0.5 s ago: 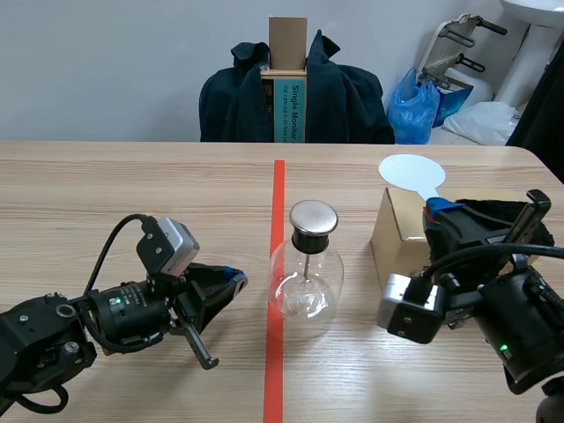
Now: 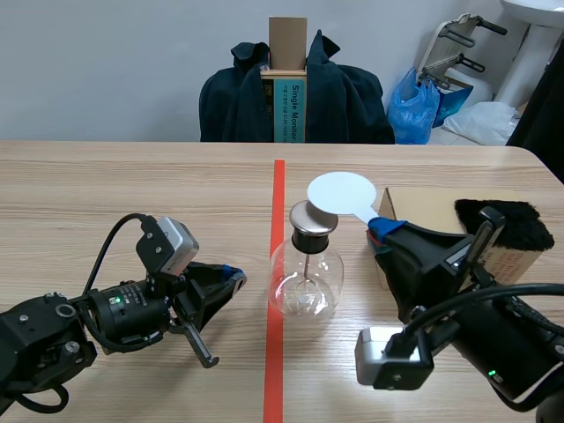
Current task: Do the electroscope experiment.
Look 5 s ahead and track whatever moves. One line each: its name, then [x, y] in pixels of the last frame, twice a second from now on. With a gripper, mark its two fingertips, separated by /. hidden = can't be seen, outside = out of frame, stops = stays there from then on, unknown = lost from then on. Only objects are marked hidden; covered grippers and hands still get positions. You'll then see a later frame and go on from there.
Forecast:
white round paddle with red handle: [347, 199] [365, 193] [382, 188] [405, 181] [387, 187] [336, 206] [316, 218] [366, 194] [396, 196] [416, 208] [437, 220]
robot's left gripper: [239, 274]/[239, 274] [238, 273]/[238, 273] [238, 273]/[238, 273] [238, 273]/[238, 273] [238, 273]/[238, 273] [238, 273]/[238, 273] [238, 273]/[238, 273] [238, 273]/[238, 273] [238, 273]/[238, 273] [238, 273]/[238, 273] [187, 288]/[187, 288]
robot's right gripper: [372, 233]/[373, 232] [347, 253]/[347, 251] [364, 238]/[365, 237] [420, 212]/[421, 211] [407, 217]/[408, 215] [359, 243]/[359, 241] [345, 254]/[345, 253] [384, 227]/[384, 226] [447, 207]/[447, 206] [451, 243]/[451, 242] [445, 246]/[446, 245]

